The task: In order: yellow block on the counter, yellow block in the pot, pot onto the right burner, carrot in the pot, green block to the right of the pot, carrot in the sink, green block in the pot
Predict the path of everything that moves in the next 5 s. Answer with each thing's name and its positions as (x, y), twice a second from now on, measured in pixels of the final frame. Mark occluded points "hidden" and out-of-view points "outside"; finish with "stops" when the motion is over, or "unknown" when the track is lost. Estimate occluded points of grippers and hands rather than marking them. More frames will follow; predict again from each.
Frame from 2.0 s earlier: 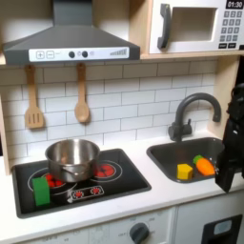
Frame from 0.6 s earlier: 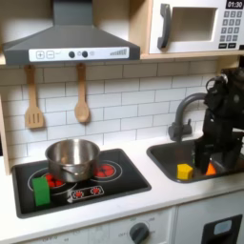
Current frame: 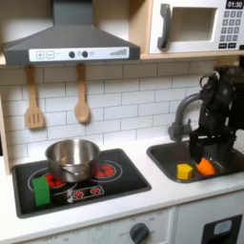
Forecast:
gripper: (210, 155) (202, 146) (206, 140) (200, 138) (192, 141) (189, 145) (189, 149) (191, 154) (189, 158) (188, 162) (186, 165)

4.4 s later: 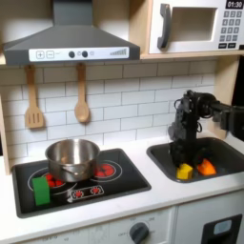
yellow block: (185, 173) (185, 173) (185, 173) (185, 173) (188, 175) (191, 164) (184, 151) (173, 142) (160, 141) (156, 149) (156, 159)
gripper: (188, 161) (186, 164) (185, 170) (184, 172) (187, 173) (190, 161) (184, 147) (173, 138) (159, 135) (156, 146) (155, 155)

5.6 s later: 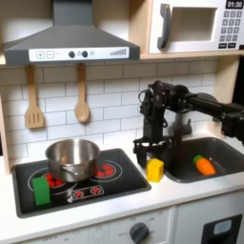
gripper: (154, 161) (155, 152) (157, 133) (167, 122) (183, 118) (205, 116) (215, 123) (208, 132) (195, 134) (176, 133) (158, 137)

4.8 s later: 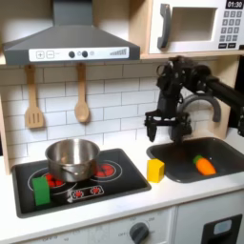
yellow block: (156, 170) (156, 170) (156, 170) (156, 170) (156, 170) (156, 170) (156, 170) (158, 170) (160, 170) (164, 161) (168, 144)
gripper: (164, 135) (155, 140) (159, 149) (159, 154) (158, 160) (157, 163) (156, 167) (155, 171) (157, 173) (164, 162) (168, 143)

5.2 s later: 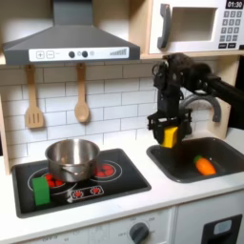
yellow block: (169, 137) (181, 124) (191, 118) (191, 116) (172, 121) (151, 125) (128, 128) (110, 131) (98, 135) (93, 137) (89, 141)
gripper: (169, 136) (179, 123) (193, 118) (194, 115) (171, 123) (153, 124) (130, 126) (110, 130) (98, 132) (94, 135) (90, 138)

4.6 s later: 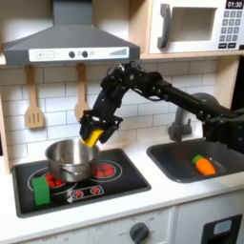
yellow block: (92, 138) (88, 142) (75, 158) (66, 160) (61, 161) (57, 160) (56, 160) (56, 160) (56, 160) (58, 160) (69, 161)
steel pot: (73, 161) (73, 161) (73, 161) (72, 161) (68, 161) (65, 160) (64, 160) (64, 160) (64, 160) (66, 160) (78, 161)
gripper: (94, 135) (89, 139) (90, 142) (88, 145) (85, 146) (83, 147) (84, 143) (84, 140) (84, 146) (85, 147) (94, 155)

